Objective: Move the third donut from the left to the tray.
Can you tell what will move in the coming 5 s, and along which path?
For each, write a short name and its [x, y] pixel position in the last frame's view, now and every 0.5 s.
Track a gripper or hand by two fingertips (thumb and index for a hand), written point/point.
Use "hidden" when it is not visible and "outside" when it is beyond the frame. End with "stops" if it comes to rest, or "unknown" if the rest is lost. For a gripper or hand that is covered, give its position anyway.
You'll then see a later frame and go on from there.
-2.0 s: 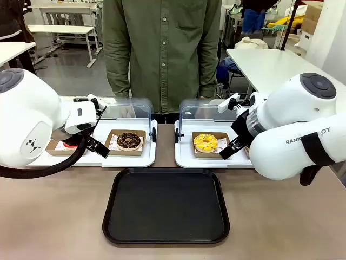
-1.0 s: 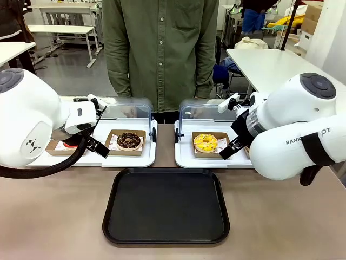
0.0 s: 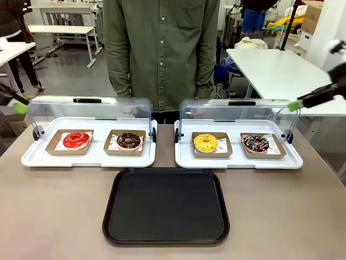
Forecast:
robot's left gripper: [31, 115]/[32, 107] outside/[4, 113] outside/[0, 106] stops
robot's right gripper: [298, 101]/[289, 107] [328, 112]/[327, 117] [331, 117]/[333, 122] stops

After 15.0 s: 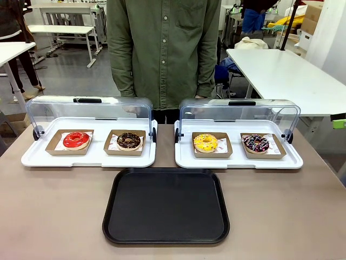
hand on the left: [139, 112]/[137, 118] [139, 112]/[137, 118] [139, 112]/[137, 118] [139, 112]/[137, 118] [139, 112]/[137, 118] [139, 112]/[137, 118] [139, 112]/[137, 118] [137, 112]/[135, 118] [131, 113]/[128, 118] [121, 114]/[117, 119] [116, 115]/[112, 120]
hand on the right: [193, 110]/[195, 116] [193, 110]/[195, 116] [193, 110]/[195, 116] [193, 110]/[195, 116] [193, 110]/[195, 116] [193, 110]/[195, 116] [208, 95]/[214, 103] [209, 82]/[211, 97] [205, 90]/[209, 104] [203, 91]/[208, 104] [202, 91]/[208, 104]

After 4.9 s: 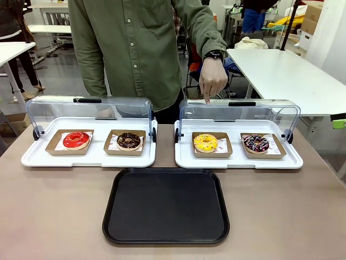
hand on the left: [114, 115]/[110, 120] [123, 114]/[119, 119] [132, 113]/[128, 118] [136, 112]/[133, 118] stops
robot's right gripper: [332, 118]/[334, 123] [332, 118]/[334, 123] [330, 93]/[333, 100] [298, 72]/[303, 84] [270, 80]/[270, 92] [273, 78]/[273, 90] [255, 93]/[253, 109] [243, 112]/[241, 132] [230, 127]/[230, 148] [224, 134]/[225, 154] [222, 135]/[223, 155]

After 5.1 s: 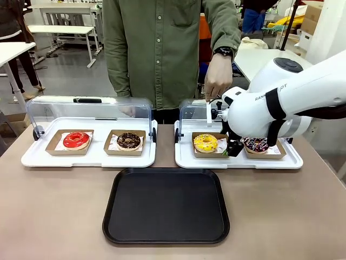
yellow donut in a paper box: [211, 145] [211, 145] [211, 145] [211, 145] [212, 144] [213, 142] [214, 138] [216, 135] [203, 142] [187, 156] [173, 176]
hand on the right: [205, 91]/[208, 103] [206, 91]/[208, 103] [206, 91]/[208, 103] [206, 91]/[208, 103] [206, 91]/[208, 103] [203, 95]/[205, 106] [197, 101]/[199, 110] [192, 107]/[194, 114] stops
robot's right gripper: [222, 135]/[224, 156] [224, 140]/[226, 160] [222, 142]/[226, 162] [222, 152]/[223, 156] [223, 154]/[224, 159] [225, 157]/[225, 157] [225, 155]/[225, 156] [231, 147]/[231, 148] [221, 156]/[221, 156] [199, 179]/[199, 180] [187, 199]/[187, 199]

